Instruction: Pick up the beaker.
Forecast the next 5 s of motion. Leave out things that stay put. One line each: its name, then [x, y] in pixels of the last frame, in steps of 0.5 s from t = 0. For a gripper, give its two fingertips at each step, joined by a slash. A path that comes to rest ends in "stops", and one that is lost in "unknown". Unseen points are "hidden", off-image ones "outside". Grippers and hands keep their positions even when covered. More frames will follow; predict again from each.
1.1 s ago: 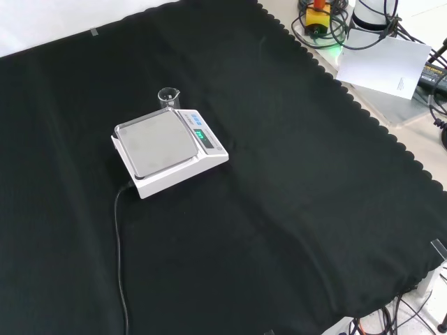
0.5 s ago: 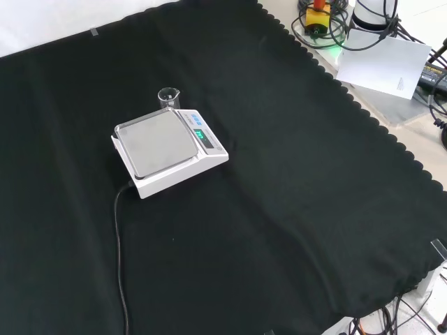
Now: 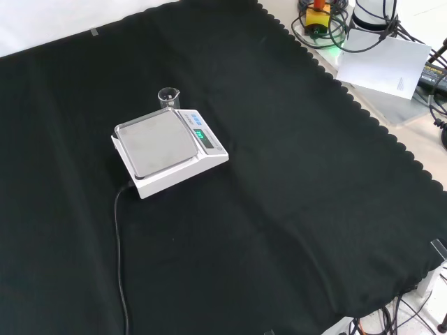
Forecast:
robot gripper: outside [186, 0]/[234, 3] [177, 16]/[224, 22] [168, 33]/[214, 38] [163, 47]/[206, 50] [158, 60]/[198, 61] [152, 73]/[190, 73] [152, 81]/[189, 82] [151, 88]/[187, 87] [149, 94]/[195, 92] [146, 97]/[199, 94]

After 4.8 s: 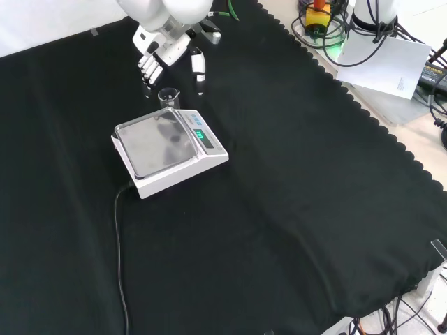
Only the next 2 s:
small clear glass beaker: [170, 104] [170, 104] [170, 104] [172, 103] [170, 95]
robot gripper: [147, 97]/[200, 94] [145, 97]/[196, 94] [145, 103]/[193, 100] [156, 104]/[190, 105] [155, 97]/[185, 98]

